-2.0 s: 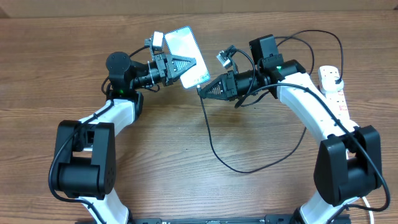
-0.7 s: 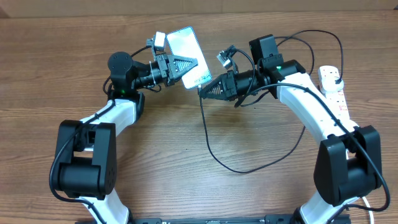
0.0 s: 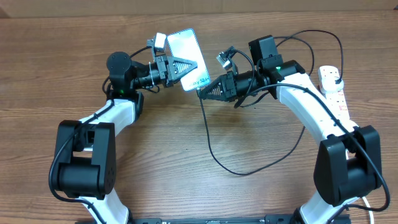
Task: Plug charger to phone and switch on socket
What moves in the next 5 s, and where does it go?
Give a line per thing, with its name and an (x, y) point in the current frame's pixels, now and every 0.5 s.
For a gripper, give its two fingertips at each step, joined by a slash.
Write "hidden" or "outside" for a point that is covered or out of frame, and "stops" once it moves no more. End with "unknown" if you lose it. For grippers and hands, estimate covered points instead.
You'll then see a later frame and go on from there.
robot's right gripper: (202, 95)/(202, 95) (202, 93)/(202, 93) (201, 92)/(203, 92) (209, 91)/(214, 91) (199, 102)/(207, 98) (198, 100)/(206, 96) (200, 96)/(204, 94) (200, 98)/(204, 97) (200, 97)/(202, 97) stops

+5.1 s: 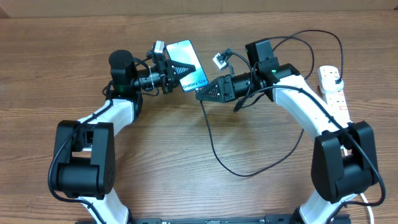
blue-screen smartphone: (187, 66) (188, 67) (189, 66) (190, 65) (190, 65) (200, 75) (199, 80) (199, 85) (197, 90) (193, 95) (190, 101)
black charger cable plug: (198, 94) (198, 95) (198, 96) (198, 96) (198, 98) (203, 109) (204, 112) (204, 115) (203, 119) (200, 122) (197, 126)
robot's left gripper: (194, 69)/(194, 68) (195, 69)/(195, 69) (196, 70)/(196, 70) (197, 70)/(198, 70) (198, 71)/(198, 71) (206, 82)/(206, 82) (204, 83)/(205, 83) (207, 87)/(207, 87) (202, 95)/(202, 94) (198, 105)/(199, 104) (192, 105)/(193, 105)
robot's right gripper: (198, 97)/(200, 96) (198, 96)/(199, 96) (198, 97)/(198, 97) (198, 97)/(198, 97) (198, 99)/(198, 99) (196, 96)/(201, 98) (220, 97)/(228, 96) (227, 107)/(243, 103) stops

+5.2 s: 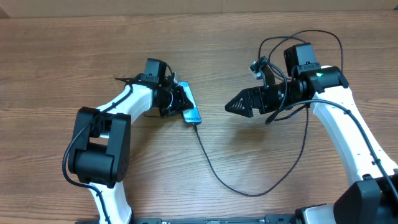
robot's left gripper: (188, 108)/(193, 106) (182, 109)/(196, 103) (179, 108)/(201, 98) (166, 115)/(187, 101) (156, 95)/(182, 83) (170, 75)/(200, 70) (172, 75)/(202, 71) (171, 75)/(202, 71) stops
robot's right gripper: (228, 108)/(245, 104) (228, 108)/(246, 104) (237, 102)/(256, 99) (281, 78)/(300, 87) (328, 58)/(350, 74) (353, 77)/(353, 77) (344, 90)/(344, 90) (342, 92)/(342, 92) (341, 93)/(341, 93) (338, 94)/(338, 94) (342, 112)/(342, 112)

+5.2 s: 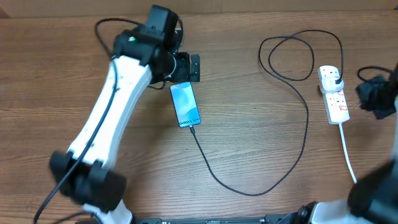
robot's left gripper: (167, 76)/(198, 74) (142, 91)/(179, 91) (136, 136)/(170, 137) (132, 156)/(165, 158) (133, 156)/(166, 157) (117, 158)/(151, 155) (83, 131)/(122, 126) (98, 121)/(135, 123) (109, 132)/(140, 131) stops
robot's right gripper: (361, 101)/(361, 101) (286, 90)/(294, 92) (263, 114)/(297, 117) (268, 153)/(299, 149) (268, 156)/(299, 153) stops

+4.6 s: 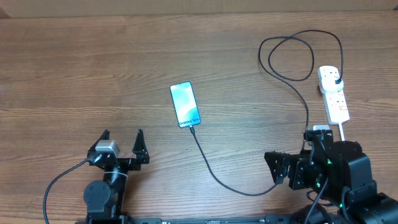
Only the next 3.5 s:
robot's right gripper: (267, 156)/(299, 153) (268, 156)/(299, 153) (280, 133)/(312, 132) (279, 128)/(308, 121) (273, 128)/(300, 121) (270, 130)/(296, 125) stops

